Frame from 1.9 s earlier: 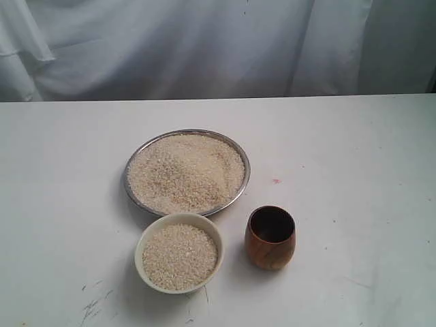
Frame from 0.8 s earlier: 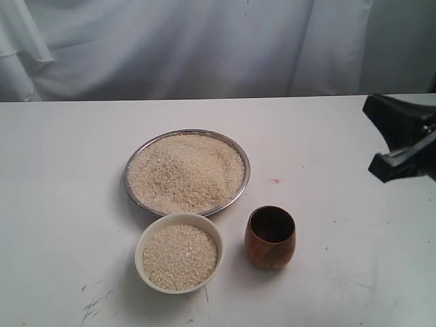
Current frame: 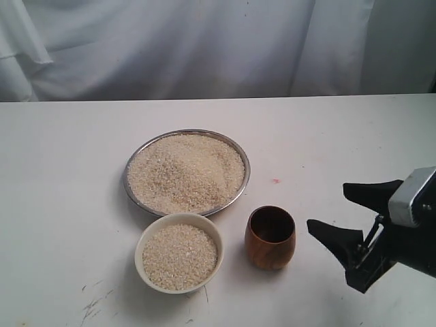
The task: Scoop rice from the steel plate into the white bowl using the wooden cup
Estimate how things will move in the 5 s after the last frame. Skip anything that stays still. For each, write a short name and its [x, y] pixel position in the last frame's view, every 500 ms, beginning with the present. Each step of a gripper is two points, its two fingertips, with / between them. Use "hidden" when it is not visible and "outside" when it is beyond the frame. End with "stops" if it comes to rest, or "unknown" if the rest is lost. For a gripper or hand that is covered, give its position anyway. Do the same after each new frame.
robot's right gripper: [312, 221]/[345, 188] [307, 251]/[335, 209] [292, 285]/[320, 232] [282, 262]/[307, 209] [266, 266]/[286, 216] [258, 262]/[277, 211] [254, 260]/[270, 210] [254, 265]/[269, 213] [253, 260]/[267, 209] [255, 255]/[265, 216] [254, 253]/[265, 214]

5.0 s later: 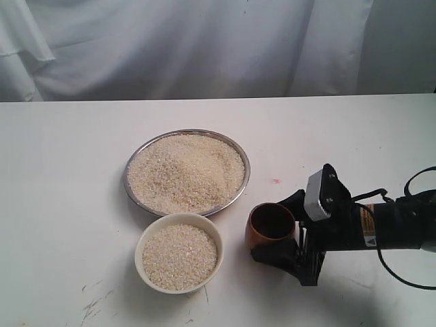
wooden cup: [270, 234] [289, 163] [303, 94] [337, 61] [356, 97] [294, 122] [241, 127] [219, 145] [210, 153] [206, 161] [197, 168]
steel plate of rice: [187, 173] [187, 173] [187, 173] [187, 173] [187, 173] [187, 173] [187, 173] [187, 173] [187, 173] [186, 174] [179, 179]
robot's right gripper: [254, 253]/[265, 214] [276, 182]/[301, 153] [266, 91]/[296, 61] [336, 59]/[376, 26] [358, 123]/[400, 104] [269, 135]/[295, 103] [232, 145]/[234, 104] [224, 154]/[207, 118] [217, 156]/[192, 127] [210, 170]/[185, 141] [194, 190]/[173, 156]

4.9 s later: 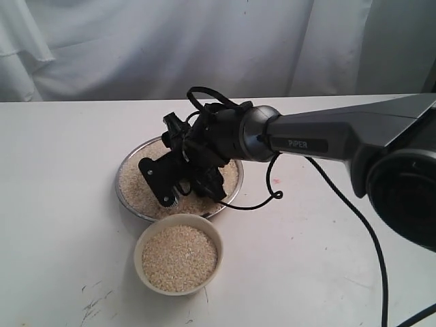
wooden cup: [198, 168] [195, 171] [193, 170] [194, 170] [196, 169] [193, 169] [193, 159] [202, 147] [209, 158] [214, 200] [203, 204]
robot's right gripper: [197, 186]/[176, 153] [190, 194]/[175, 158] [186, 196]/[179, 159] [183, 199]/[178, 162] [195, 187]/[180, 152] [182, 191]/[166, 156] [179, 191]/[179, 155] [202, 164]/[196, 126] [209, 186]/[188, 148] [226, 223]/[197, 187] [217, 220]/[182, 186]

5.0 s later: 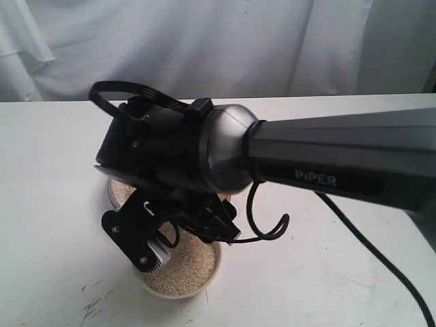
wooden cup: [202, 204] [194, 207] [192, 203] [188, 201] [184, 199] [194, 188] [206, 148] [192, 144] [176, 140] [171, 143] [175, 152]
robot's right gripper: [217, 220]/[181, 186] [225, 218]/[183, 189] [221, 221]/[178, 194] [214, 214]/[167, 193] [205, 205]/[157, 185] [203, 212]/[174, 169] [212, 172]/[200, 129] [194, 165]/[172, 130] [183, 161]/[155, 133] [171, 147]/[142, 120] [180, 164]/[150, 140]

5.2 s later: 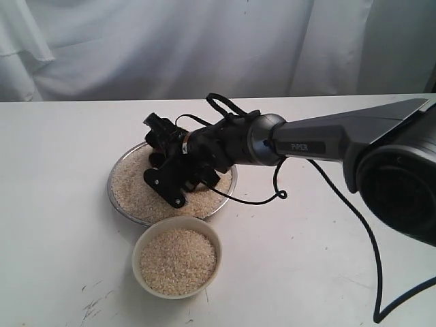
wooden cup: [177, 155] [180, 166] [174, 174] [172, 174] [171, 175] [179, 160] [189, 163] [194, 197] [191, 214] [186, 215] [185, 210]
robot's right gripper: [181, 168]/[153, 142] [178, 185]/[154, 154] [164, 201]/[147, 164] [163, 205]/[158, 166] [159, 202]/[162, 164] [157, 179]/[159, 140] [196, 195]/[180, 151] [198, 223]/[169, 181] [205, 236]/[165, 205] [206, 225]/[162, 201] [206, 219]/[158, 200]

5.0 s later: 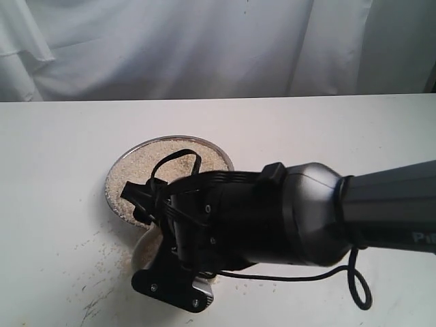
wooden cup: [185, 210] [185, 201] [186, 197] [185, 135] [258, 95] [271, 119] [266, 152] [266, 172] [271, 176] stops
robot's right gripper: [206, 219]/[158, 200] [203, 214]/[153, 196] [206, 208]/[155, 191] [175, 186]/[177, 129] [236, 96]/[280, 72] [246, 113]/[284, 102] [238, 149]/[273, 136] [239, 171]/[272, 159] [240, 175]/[281, 156] [238, 157]/[282, 138] [246, 106]/[283, 88]

